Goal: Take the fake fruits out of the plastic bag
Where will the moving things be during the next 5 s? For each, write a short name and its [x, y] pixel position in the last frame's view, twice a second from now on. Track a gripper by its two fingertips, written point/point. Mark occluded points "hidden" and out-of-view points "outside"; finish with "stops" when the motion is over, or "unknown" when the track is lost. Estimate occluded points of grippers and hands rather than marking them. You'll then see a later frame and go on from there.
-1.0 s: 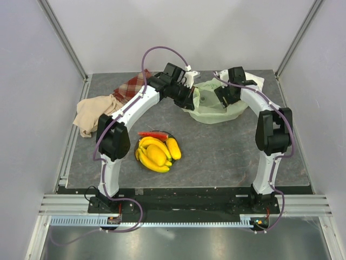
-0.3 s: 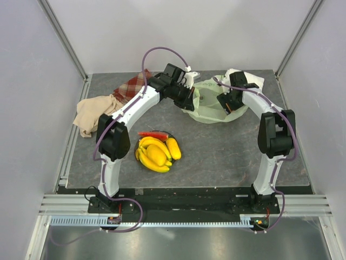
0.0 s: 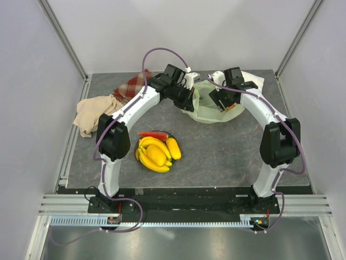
orange fake peach: [229, 102] [229, 100] [230, 98] [233, 97] [222, 97] [218, 88] [187, 116] [167, 138] [168, 141] stops
light green plastic bag: [215, 101] [215, 101] [216, 100] [218, 100] [217, 100] [216, 100] [211, 98] [205, 97] [201, 97] stops
robot's left gripper: [194, 111]/[194, 111] [192, 113]/[192, 113] [193, 113]/[193, 113] [193, 113]/[193, 113] [192, 112]/[192, 112] [188, 110]/[188, 110] [184, 101]/[184, 101] [177, 100]/[177, 100] stops
robot's right gripper: [219, 108]/[228, 101] [217, 107]/[226, 100] [226, 105]/[236, 97] [231, 106]/[241, 100] [220, 97]/[229, 93] [217, 87]/[225, 83] [184, 122]/[187, 110] [166, 138]/[168, 126] [167, 140]/[169, 130] [167, 143]/[170, 132] [166, 143]/[169, 133]

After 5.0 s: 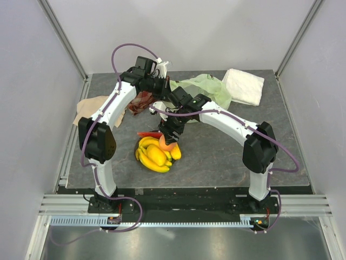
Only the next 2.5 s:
robot's left gripper: [175, 101]/[175, 101] [175, 102]/[175, 102] [175, 102]/[175, 102] [175, 102]/[175, 102] [176, 92]/[176, 92] [160, 77]/[174, 83]
robot's right gripper: [166, 143]/[169, 133] [167, 144]/[169, 134] [166, 146]/[170, 133] [162, 139]/[167, 125] [188, 95]/[200, 82] [209, 80]/[227, 72]

